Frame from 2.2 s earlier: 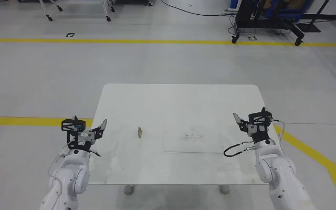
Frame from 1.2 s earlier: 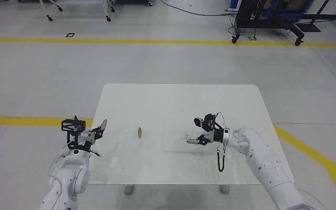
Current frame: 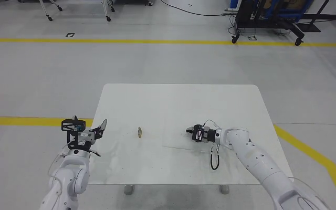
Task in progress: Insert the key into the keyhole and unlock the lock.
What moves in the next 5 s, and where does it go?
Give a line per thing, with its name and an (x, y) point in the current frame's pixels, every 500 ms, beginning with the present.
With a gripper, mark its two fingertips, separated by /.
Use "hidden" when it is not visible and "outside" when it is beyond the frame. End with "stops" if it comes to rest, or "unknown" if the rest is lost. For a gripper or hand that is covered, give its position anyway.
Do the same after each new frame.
small silver key: (187, 132) (188, 131) (190, 129) (188, 128) (185, 126) (181, 124) (175, 122) (170, 120) (167, 119) stops
robot's left gripper: (77, 117)/(111, 121) (77, 117)/(111, 121) (77, 117)/(111, 121) (77, 117)/(111, 121) (77, 117)/(111, 121) (112, 109)/(134, 116) (153, 106)/(152, 110) (161, 112)/(163, 119) (166, 116)/(169, 121) (167, 117)/(168, 118) (168, 119)/(169, 119)
robot's right gripper: (186, 132)/(186, 132) (187, 131)/(187, 131) (188, 128)/(189, 128) (188, 129)/(188, 129) (184, 124)/(184, 123) (180, 121)/(180, 121) (179, 112)/(179, 112) (173, 115)/(173, 115) (169, 116)/(169, 116) stops

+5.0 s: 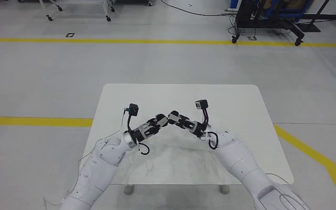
small silver key: (167, 119) (166, 116) (167, 118) (171, 129) (173, 136) (173, 135) (182, 127) (198, 114) stops
robot's left gripper: (168, 119)/(169, 119) (165, 115)/(165, 115) (167, 117)/(167, 118) (172, 135)/(172, 135) (173, 137)/(173, 137) (173, 136)/(173, 137) (164, 120)/(168, 132) (161, 119)/(167, 135) (128, 105)/(148, 125) (128, 122)/(149, 139) (134, 124)/(146, 134)
robot's right gripper: (168, 115)/(168, 115) (174, 117)/(169, 115) (174, 121)/(171, 117) (179, 140)/(180, 124) (174, 136)/(174, 133) (174, 136)/(174, 136) (181, 128)/(181, 127) (200, 115)/(200, 115) stops

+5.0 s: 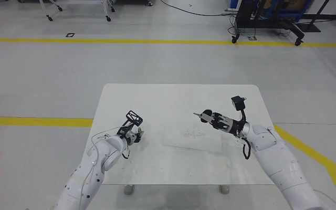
small silver key: (198, 114) (198, 114) (198, 114) (198, 114) (195, 113) (188, 110) (182, 107) (180, 106) (180, 106) (179, 109) (176, 112)
brass padlock: (140, 132) (140, 132) (142, 132) (141, 129) (142, 126) (147, 123) (152, 120) (158, 116) (165, 109) stops
robot's left gripper: (134, 124)/(146, 134) (138, 128)/(144, 133) (143, 130)/(143, 130) (142, 122)/(142, 122) (145, 121)/(145, 121) (154, 118)/(154, 117) (154, 117)/(154, 117) (164, 108)/(164, 108) (170, 105)/(170, 105) (170, 105)/(170, 104) (167, 104)/(167, 104)
robot's right gripper: (200, 115)/(200, 115) (200, 115)/(200, 115) (200, 115)/(200, 115) (200, 115)/(200, 115) (200, 110)/(200, 110) (194, 102)/(194, 102) (188, 104)/(188, 104) (180, 109)/(180, 109) (182, 107)/(182, 107) (182, 107)/(182, 107) (177, 113)/(177, 113)

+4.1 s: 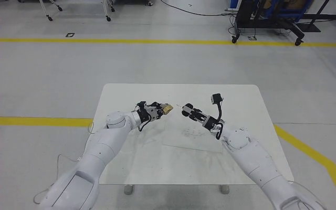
small silver key: (181, 107) (178, 109) (175, 112) (173, 115) (172, 114) (172, 113) (172, 112) (171, 110) (171, 109) stops
robot's right gripper: (182, 107)/(182, 107) (181, 108)/(181, 108) (176, 114)/(176, 114) (174, 114)/(174, 114) (174, 113)/(174, 113) (173, 112)/(173, 112) (172, 110)/(172, 111) (172, 103)/(177, 119) (181, 103)/(172, 120) (173, 110)/(170, 117) (172, 113)/(172, 115)

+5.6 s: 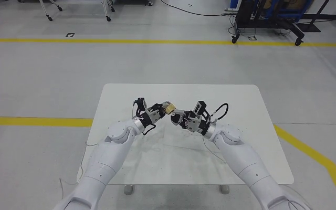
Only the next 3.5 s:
small silver key: (173, 112) (173, 112) (177, 111) (174, 113) (176, 120) (177, 127) (178, 133) (178, 133)
brass padlock: (169, 108) (169, 108) (172, 107) (170, 109) (172, 115) (175, 121) (177, 127) (177, 127)
robot's left gripper: (171, 103)/(171, 102) (172, 103)/(172, 103) (172, 103)/(172, 102) (171, 102)/(171, 101) (171, 107)/(171, 107) (175, 121)/(176, 121) (168, 122)/(182, 115) (154, 98)/(171, 99)
robot's right gripper: (174, 109)/(171, 116) (173, 112)/(173, 112) (177, 109)/(177, 109) (175, 110)/(172, 116) (211, 96)/(195, 117) (211, 95)/(195, 117) (211, 95)/(195, 117) (226, 84)/(207, 102)

